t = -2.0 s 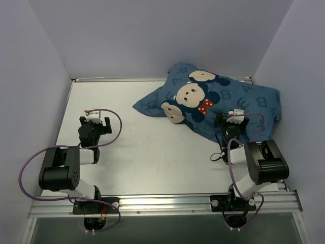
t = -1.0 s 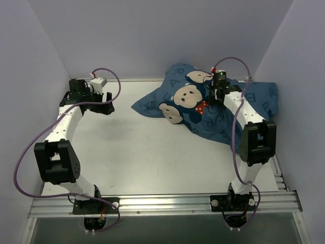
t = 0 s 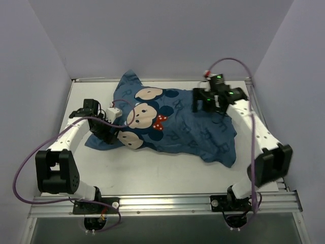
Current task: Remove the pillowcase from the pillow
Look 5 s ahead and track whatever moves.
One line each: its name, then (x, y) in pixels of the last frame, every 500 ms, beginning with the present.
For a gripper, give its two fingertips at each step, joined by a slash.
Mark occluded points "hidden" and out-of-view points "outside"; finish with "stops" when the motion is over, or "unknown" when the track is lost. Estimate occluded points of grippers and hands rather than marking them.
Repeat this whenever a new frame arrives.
blue cartoon pillowcase: (168, 121) (167, 119) (157, 114) (125, 106) (147, 93) (151, 102) (148, 101) (84, 77) (116, 100) (141, 115) (150, 119)
robot's left gripper: (105, 135)/(116, 143) (107, 137)/(116, 145) (97, 115)/(97, 115) (44, 62)/(44, 62) (92, 67)/(92, 67) (102, 62)/(103, 63) (104, 63)/(104, 63) (69, 47)/(69, 47) (131, 65)/(135, 68) (146, 83)/(157, 96) (118, 102)/(130, 113)
robot's right gripper: (193, 110)/(210, 110) (213, 143)/(229, 152) (213, 120)/(213, 120) (187, 127)/(187, 127) (189, 83)/(203, 84) (146, 88)/(163, 71) (136, 111)/(146, 102) (95, 101)/(95, 101) (138, 111)/(138, 111) (171, 92)/(174, 93) (190, 92)/(204, 95)

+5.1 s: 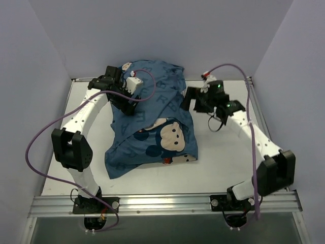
blue cartoon pillowcase: (150, 119) (148, 118) (126, 124) (117, 130) (115, 130) (113, 129) (109, 127) (103, 127) stops
white pillow: hidden (149, 114) (128, 121) (120, 127) (120, 127) (118, 126) (115, 125) stops
robot's left gripper: (122, 105)/(133, 114) (131, 119)/(131, 119) (131, 132)/(131, 132) (130, 132)/(130, 132) (128, 133)/(128, 133) (122, 139)/(122, 139) (124, 106)/(131, 121) (151, 120)/(154, 134) (147, 111)/(151, 122) (148, 118)/(153, 129) (143, 114)/(143, 114)
robot's right gripper: (181, 106)/(196, 107) (182, 125)/(182, 125) (177, 89)/(185, 89) (154, 89)/(163, 88) (153, 98)/(154, 98) (177, 108)/(177, 108) (161, 126)/(161, 126) (162, 126)/(162, 126) (162, 125)/(162, 125) (164, 126)/(164, 126) (177, 121)/(177, 121)

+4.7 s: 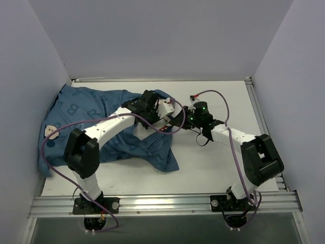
blue cartoon pillowcase: (104, 127) (104, 127) (102, 130) (100, 132) (101, 132) (101, 129) (98, 126) (96, 125) stops
white pillow: (112, 125) (114, 124) (112, 127) (111, 128) (112, 128) (112, 126) (109, 121) (107, 120) (107, 122) (108, 123) (105, 120)
robot's left gripper: (150, 124)/(150, 124) (141, 107)/(141, 107) (137, 108)/(137, 109) (146, 114)/(146, 114) (147, 113)/(147, 113) (140, 106)/(140, 106) (132, 97)/(132, 97) (131, 98)/(131, 98) (144, 105)/(154, 118) (146, 112)/(154, 127) (148, 115)/(148, 115)
robot's right gripper: (170, 122)/(170, 122) (175, 121)/(175, 121) (168, 123)/(168, 123) (160, 127)/(169, 127) (158, 127)/(168, 130) (169, 133)/(169, 133) (167, 128)/(167, 128) (160, 123)/(160, 123) (155, 130)/(155, 130) stops

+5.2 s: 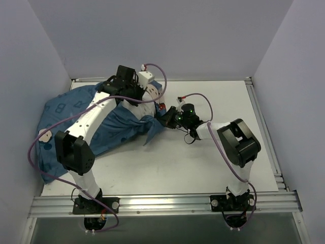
blue cartoon pillowcase: (93, 125) (91, 121) (90, 121) (93, 116) (95, 114) (101, 111) (107, 111) (104, 123) (102, 141) stops
white pillow: (104, 118) (100, 112) (100, 112) (103, 108) (103, 106) (105, 102) (106, 101) (108, 115) (113, 138) (115, 144) (115, 144)
robot's left gripper: (141, 101)/(141, 101) (126, 92)/(127, 92) (126, 87)/(126, 87) (129, 80)/(129, 80) (129, 79)/(129, 80) (116, 68)/(116, 68) (110, 70)/(110, 70) (138, 96)/(138, 96) (151, 134)/(151, 134) (150, 149)/(150, 149) (145, 154)/(145, 154)
robot's right gripper: (155, 122)/(155, 122) (139, 120)/(139, 120) (137, 118)/(148, 115) (136, 118)/(152, 112) (138, 120)/(142, 119) (162, 124)/(162, 124) (176, 122)/(176, 122) (170, 131)/(177, 131) (170, 112)/(180, 111) (152, 126)/(161, 125) (170, 119)/(171, 119)

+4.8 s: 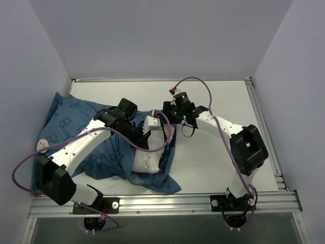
blue cartoon pillowcase: (102, 144) (101, 140) (101, 140) (101, 140) (101, 139) (97, 135) (96, 131) (97, 129) (97, 129) (97, 124) (96, 122)
white pillow: (115, 144) (116, 143) (116, 144) (116, 144) (116, 144) (115, 136) (116, 130) (120, 125) (121, 124) (119, 122) (121, 121)
robot's left gripper: (148, 150)/(148, 150) (142, 156)/(142, 156) (161, 133)/(162, 150) (158, 130)/(160, 147) (154, 141)/(154, 141) (140, 124)/(140, 125) (144, 110)/(144, 110) (155, 101)/(155, 101) (155, 100)/(155, 100) (152, 98)/(157, 102) (130, 101)/(141, 113)
robot's right gripper: (160, 120)/(165, 120) (169, 126)/(169, 126) (161, 130)/(161, 130) (159, 124)/(159, 124) (162, 124)/(162, 124) (168, 118)/(168, 118) (167, 105)/(176, 108) (162, 109)/(175, 110) (146, 128)/(159, 128) (145, 127)/(146, 127) (149, 128)/(150, 128)

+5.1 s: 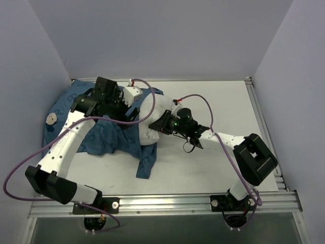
blue cartoon pillowcase: (96, 122) (98, 122) (101, 123) (102, 124) (105, 129) (102, 128) (99, 128) (98, 128) (98, 127) (97, 125) (99, 134)
white pillow: (122, 120) (128, 118) (137, 117) (141, 123) (144, 132) (149, 136) (148, 140) (147, 143) (145, 147) (147, 145) (151, 143)
robot's left gripper: (121, 112)/(133, 125) (112, 121)/(120, 126) (95, 124)/(95, 124) (89, 128)/(90, 129) (115, 99)/(125, 113) (148, 103)/(156, 111) (152, 108)/(152, 108) (152, 111)/(152, 111) (153, 111)/(153, 111) (149, 102)/(149, 102) (121, 99)/(121, 99)
robot's right gripper: (149, 127)/(150, 127) (149, 127)/(150, 127) (171, 122)/(172, 123) (177, 133)/(177, 134) (173, 150)/(174, 150) (173, 158)/(174, 158) (175, 135)/(191, 132) (159, 120)/(173, 118) (159, 130)/(161, 129) (164, 129)/(164, 128) (176, 128)/(177, 128)

